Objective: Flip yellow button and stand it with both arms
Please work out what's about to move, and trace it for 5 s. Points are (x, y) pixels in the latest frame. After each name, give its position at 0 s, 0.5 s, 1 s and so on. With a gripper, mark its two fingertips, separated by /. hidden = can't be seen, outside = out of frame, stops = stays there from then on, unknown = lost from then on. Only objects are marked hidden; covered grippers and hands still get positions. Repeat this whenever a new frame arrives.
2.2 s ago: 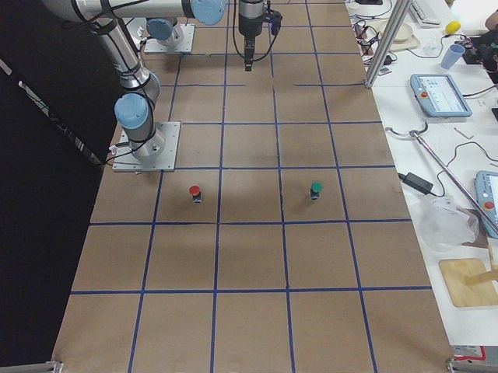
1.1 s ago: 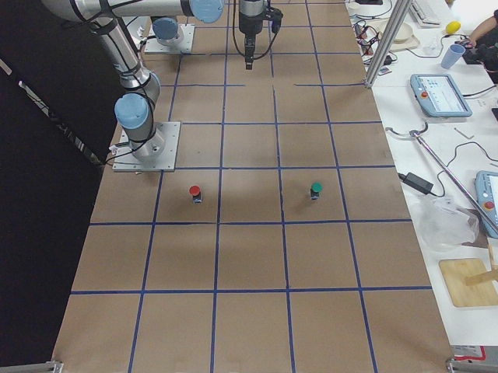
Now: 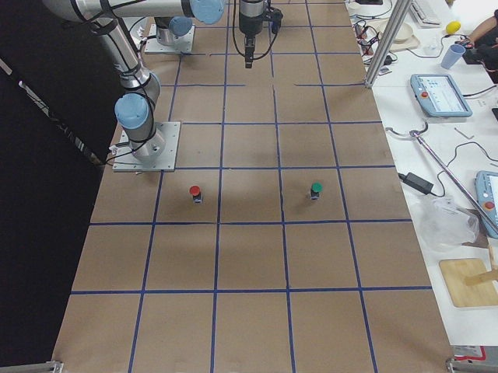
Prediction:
robot's left gripper: outside outside outside (261, 0)/(247, 3) (259, 5)/(246, 7) (259, 6)/(247, 8) (259, 5)/(247, 7) (256, 6)/(250, 7) (255, 5)/(249, 6) (256, 14)/(251, 13) (261, 17)/(258, 13)
robot's right gripper: (250, 51)/(249, 68) (251, 52)/(249, 69) (252, 57)/(250, 73) (251, 58)/(250, 74) (251, 59)/(250, 75) (252, 59)/(251, 75) (252, 59)/(251, 75) (252, 59)/(251, 75) (253, 55)/(251, 72) (259, 45)/(248, 62) (265, 35)/(247, 50)

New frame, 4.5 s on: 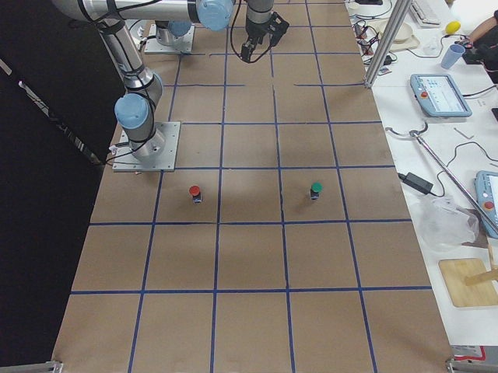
robot's left gripper: (256, 14)/(251, 13) (262, 17)/(258, 13) (261, 9)/(259, 1) (262, 1)/outside outside stops
robot's right gripper: (259, 45)/(247, 61) (265, 34)/(247, 49) (261, 26)/(240, 36) (265, 15)/(242, 20) (275, 8)/(251, 11) (272, 8)/(249, 9) (269, 3)/(245, 5) outside/(244, 0) stops

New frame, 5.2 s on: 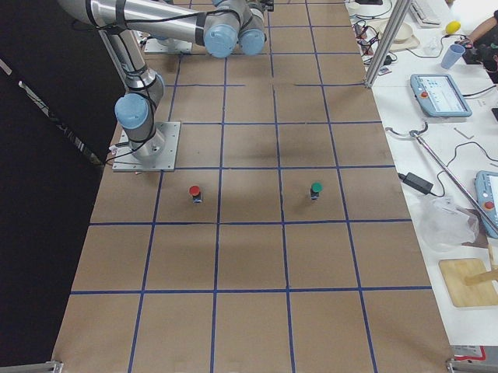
yellow push button: hidden hidden hidden hidden hidden hidden hidden (257, 135) (260, 154) (263, 172) (266, 188)
robot's left gripper: outside outside outside (259, 2)/outside (264, 7)/outside outside outside outside outside stops
robot's right gripper: outside outside outside outside (260, 18)/(250, 21) (254, 58)/(245, 65) (251, 104)/(249, 114) (258, 132)/(262, 141) (262, 162)/(270, 168) (261, 181)/(271, 185) (262, 185)/(272, 189)

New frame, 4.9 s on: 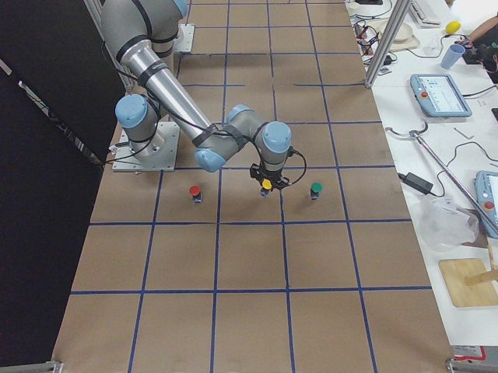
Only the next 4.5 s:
robot's right gripper: (262, 185)/(271, 190) (262, 185)/(272, 190) (262, 184)/(274, 190) (260, 180)/(281, 190) (265, 166)/(283, 181) (266, 125)/(271, 145) (266, 88)/(262, 105) (256, 55)/(250, 71) (248, 45)/(243, 60) (245, 49)/(241, 65)

